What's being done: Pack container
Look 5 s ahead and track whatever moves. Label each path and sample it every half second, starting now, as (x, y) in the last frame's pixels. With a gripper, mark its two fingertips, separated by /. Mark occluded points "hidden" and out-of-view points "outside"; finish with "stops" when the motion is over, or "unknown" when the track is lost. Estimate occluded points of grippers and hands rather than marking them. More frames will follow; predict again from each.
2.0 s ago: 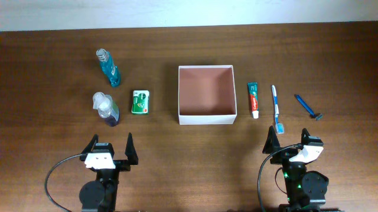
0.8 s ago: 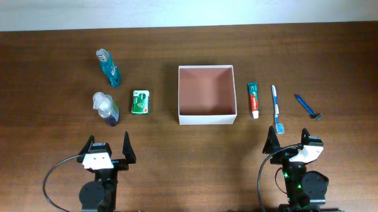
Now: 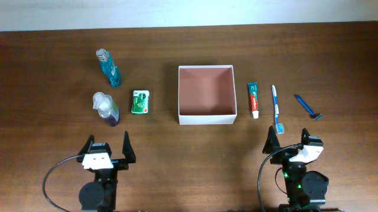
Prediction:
robot's left gripper: (93, 135)/(125, 132) (73, 127)/(112, 124) (64, 94)/(107, 97) (83, 50)/(119, 58) (68, 36)/(105, 33) (83, 49)/(114, 45) (90, 61)/(118, 60) (92, 61)/(119, 61) (92, 58)/(119, 58) (92, 58)/(119, 58) (97, 59)/(116, 60)

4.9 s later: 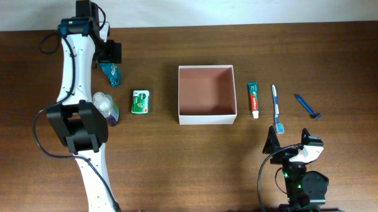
teal mouthwash bottle: (109, 69) (109, 69) (109, 70) (110, 69) (138, 61) (175, 51) (184, 61) (186, 75) (186, 80) (185, 78) (185, 77)
robot's left gripper: (94, 60)/(118, 60) (100, 60)/(113, 60) (103, 61)/(111, 61) (102, 61)/(111, 61) (107, 31)/(117, 31) (163, 29)/(173, 31) (186, 58)/(196, 60) (181, 72)/(191, 73) (181, 69)/(191, 70) (178, 68)/(188, 68) (178, 67)/(188, 68)

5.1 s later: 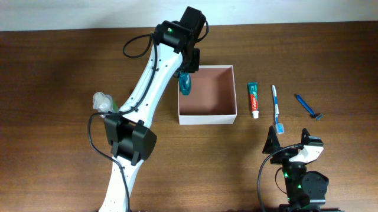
robot's left gripper: (178, 66)/(188, 67) (178, 68)/(188, 69) (178, 69)/(189, 70) (176, 68)/(192, 69) (166, 42)/(188, 44) (90, 40)/(124, 35) (105, 61)/(136, 57) (121, 77)/(148, 75) (127, 94)/(152, 92) (128, 99)/(152, 97) (129, 105)/(153, 103)

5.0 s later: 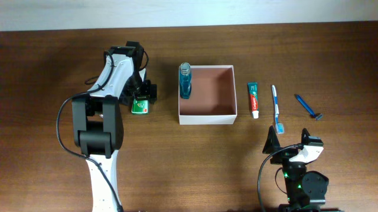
green soap box: (141, 102) (141, 102) (141, 102) (141, 102) (141, 89) (153, 58) (189, 48) (230, 70) (221, 84) (215, 94) (212, 101)
robot's left gripper: (129, 105)/(153, 103) (131, 103)/(153, 101) (131, 105)/(153, 103) (134, 104)/(149, 103) (138, 103)/(148, 102) (139, 47)/(151, 45) (205, 47)/(219, 50) (227, 62)/(241, 68) (214, 79)/(226, 84) (208, 90)/(218, 98) (207, 94)/(216, 103)

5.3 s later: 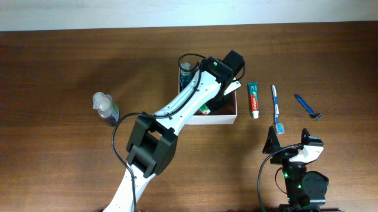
robot's left gripper: (207, 97)/(215, 107) (206, 97)/(215, 109) (205, 93)/(218, 109) (218, 50)/(241, 69) (162, 35)/(194, 45) (115, 52)/(152, 57) (75, 82)/(110, 76) (84, 94)/(115, 88) (92, 102)/(121, 97) (96, 105)/(121, 102) (98, 106)/(121, 103)

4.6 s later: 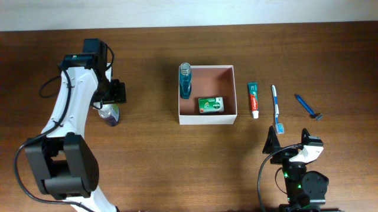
robot's left gripper: (97, 105)/(121, 102) (99, 107)/(122, 105) (99, 108)/(121, 106) (99, 108)/(121, 106) (98, 106)/(121, 104) (98, 104)/(121, 101) (92, 107)/(114, 103) (96, 107)/(113, 103) (98, 108)/(111, 105) (96, 112)/(113, 109) (99, 111)/(111, 109)

